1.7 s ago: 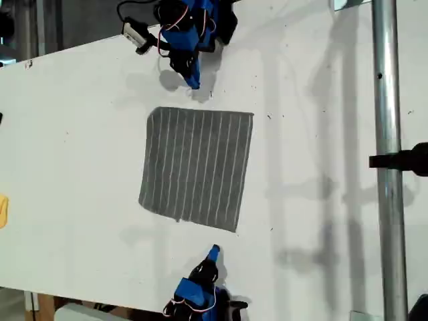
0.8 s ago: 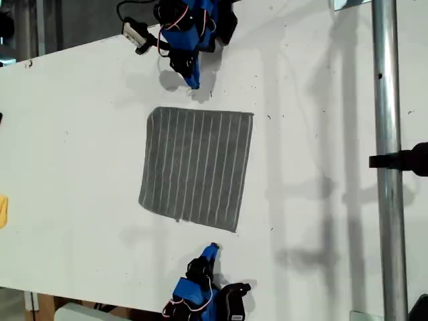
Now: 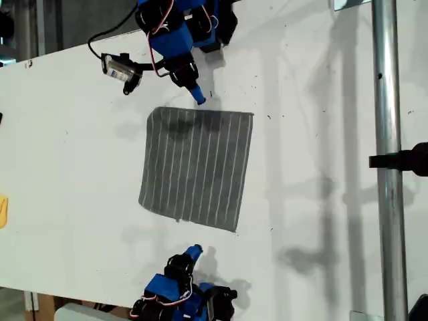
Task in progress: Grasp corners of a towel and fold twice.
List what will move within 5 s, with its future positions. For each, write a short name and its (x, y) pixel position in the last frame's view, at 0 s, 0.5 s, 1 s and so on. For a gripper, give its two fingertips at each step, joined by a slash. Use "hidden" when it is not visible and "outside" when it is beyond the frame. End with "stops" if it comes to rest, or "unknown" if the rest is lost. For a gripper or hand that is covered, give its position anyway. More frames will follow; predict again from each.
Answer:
gray striped towel: (196, 167) (196, 167) (196, 167) (196, 167) (195, 166) (193, 165) (192, 166) (191, 166) (190, 166) (191, 165) (206, 165)
robot's left gripper: (199, 245)/(199, 245) (195, 242)/(200, 234) (197, 242)/(206, 230) (200, 243)/(211, 230) (201, 244)/(211, 231) (204, 238)/(214, 225) (214, 227)/(225, 213) (223, 213)/(232, 201) (226, 214)/(233, 204) (225, 214)/(225, 213) (228, 225)/(228, 225)
robot's right gripper: (199, 103)/(199, 103) (215, 109)/(212, 107) (215, 108)/(195, 92) (227, 113)/(209, 97) (229, 115)/(221, 107) (229, 116)/(229, 115) (227, 116)/(227, 115) (226, 118)/(226, 118) (226, 118)/(226, 118) (224, 120)/(224, 120) (247, 131)/(247, 130)

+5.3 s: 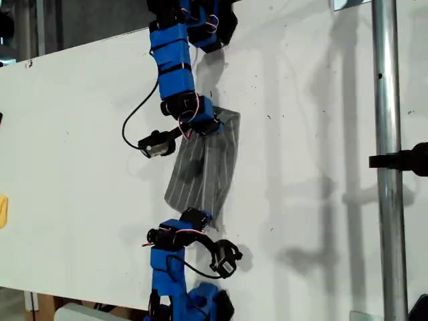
gray striped towel: (203, 162) (188, 159) (190, 159) (191, 159) (189, 158) (194, 153) stops
robot's left gripper: (207, 221)/(208, 221) (165, 200)/(165, 200) (168, 205)/(168, 205) (183, 205)/(183, 205) (175, 211)/(179, 206) (160, 222)/(167, 205) (169, 252)/(171, 240) (205, 252)/(205, 252) (208, 252)/(208, 252) stops
robot's right gripper: (218, 121)/(217, 121) (180, 108)/(180, 108) (194, 108)/(194, 107) (205, 108)/(205, 108) (203, 108)/(203, 107) (198, 84)/(192, 63) (204, 65)/(206, 44) (218, 62)/(222, 36) (209, 77)/(215, 49) (211, 93)/(220, 65) (213, 106)/(223, 83)

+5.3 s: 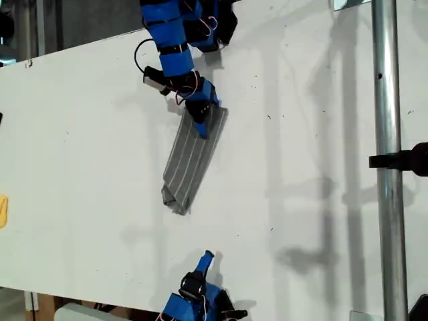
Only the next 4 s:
gray striped towel: (194, 153) (188, 162) (188, 156) (189, 150) (190, 150) (187, 160) (177, 180) stops
robot's left gripper: (212, 253)/(212, 253) (213, 254)/(213, 254) (213, 254)/(213, 254) (213, 254)/(213, 254) (213, 254)/(213, 254) (213, 254)/(213, 254) (212, 253)/(212, 253) (213, 245)/(213, 245) (215, 245)/(215, 243)
robot's right gripper: (212, 113)/(222, 93) (200, 121)/(205, 108) (188, 123)/(188, 123) (183, 105)/(183, 105) (178, 130)/(178, 129) (171, 166)/(172, 163) (123, 197)/(123, 193) (149, 165)/(149, 165) (198, 100)/(198, 100)

